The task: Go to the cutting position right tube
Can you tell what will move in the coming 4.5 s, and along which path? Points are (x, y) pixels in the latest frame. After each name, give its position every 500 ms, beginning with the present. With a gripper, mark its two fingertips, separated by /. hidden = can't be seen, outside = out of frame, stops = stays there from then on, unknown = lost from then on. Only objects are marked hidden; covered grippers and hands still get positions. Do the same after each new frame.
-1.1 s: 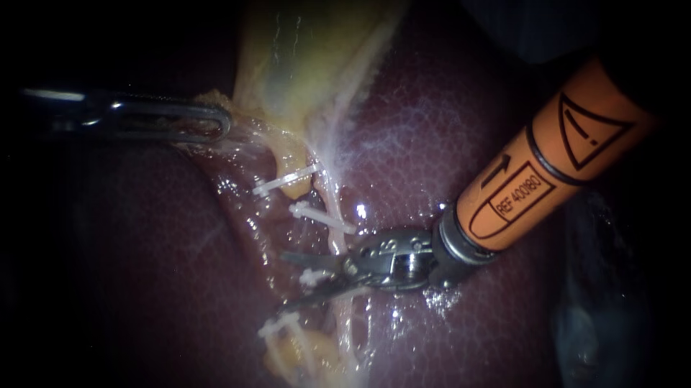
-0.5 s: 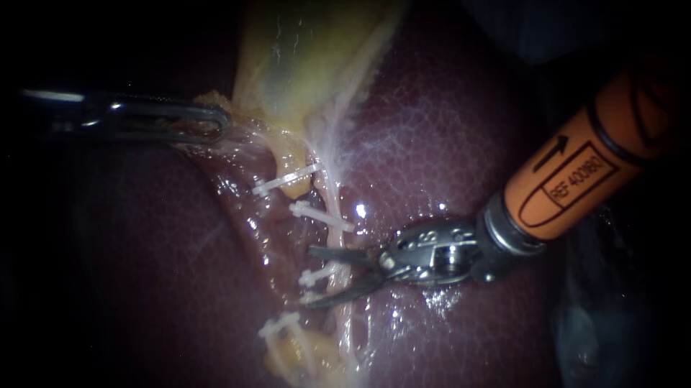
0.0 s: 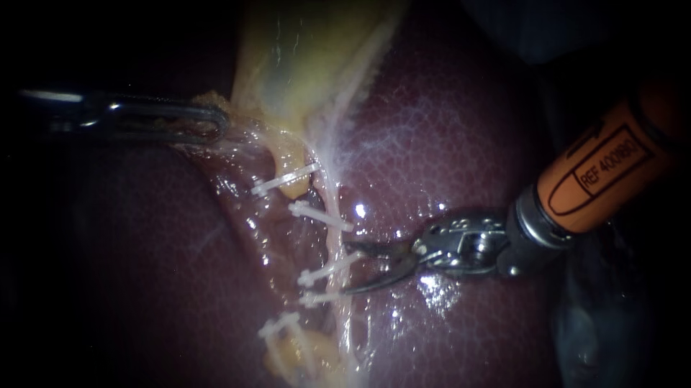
pale pink tube with white clips: (337, 250) (331, 249) (325, 248) (318, 248) (308, 249) (304, 250) (308, 247) (311, 247) stops
right gripper: (345, 244)/(340, 292) (322, 239)/(325, 278) (298, 234)/(310, 264) (280, 229)/(295, 255) (263, 238)/(273, 258) (250, 241)/(268, 274) (247, 232)/(269, 268) (249, 228)/(270, 264) (251, 232)/(274, 271) (252, 235)/(276, 276)

